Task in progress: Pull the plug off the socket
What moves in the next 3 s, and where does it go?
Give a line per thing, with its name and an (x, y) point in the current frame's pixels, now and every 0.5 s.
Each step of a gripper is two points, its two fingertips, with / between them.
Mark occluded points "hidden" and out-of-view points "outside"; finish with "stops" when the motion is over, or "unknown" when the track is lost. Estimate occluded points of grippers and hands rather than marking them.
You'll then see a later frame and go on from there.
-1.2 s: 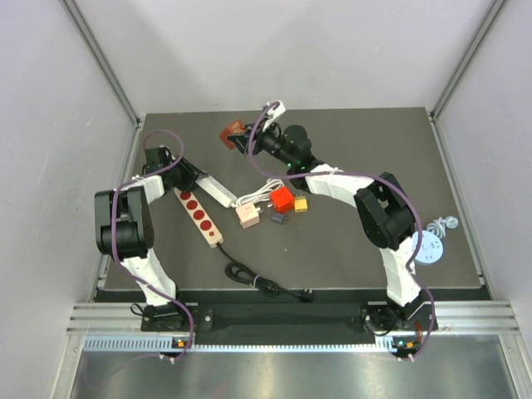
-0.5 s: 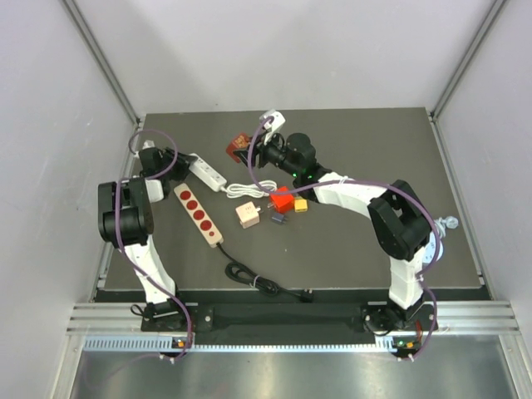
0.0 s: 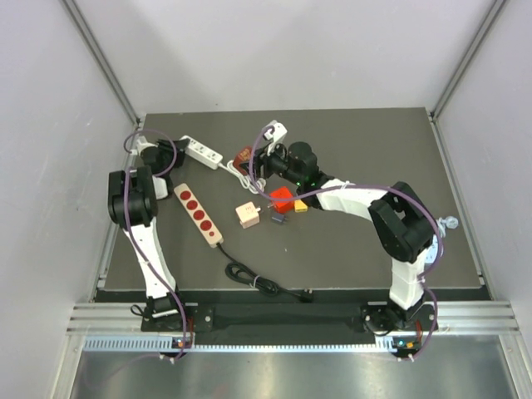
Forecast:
dark red cube plug: (244, 160) (264, 176) (302, 189) (323, 196) (322, 200) stops
robot's left gripper: (186, 145)/(187, 139) (168, 151)/(177, 133) (191, 160)/(206, 143) (213, 188)/(231, 179) (218, 222)/(234, 216) (218, 219)/(235, 214) (225, 221)/(245, 216)
robot's right gripper: (240, 163)/(251, 153) (250, 173)/(263, 165) (306, 181)/(322, 179) (317, 192)/(331, 191) (315, 198)/(330, 196) (309, 197)/(334, 194) (309, 172)/(336, 171)

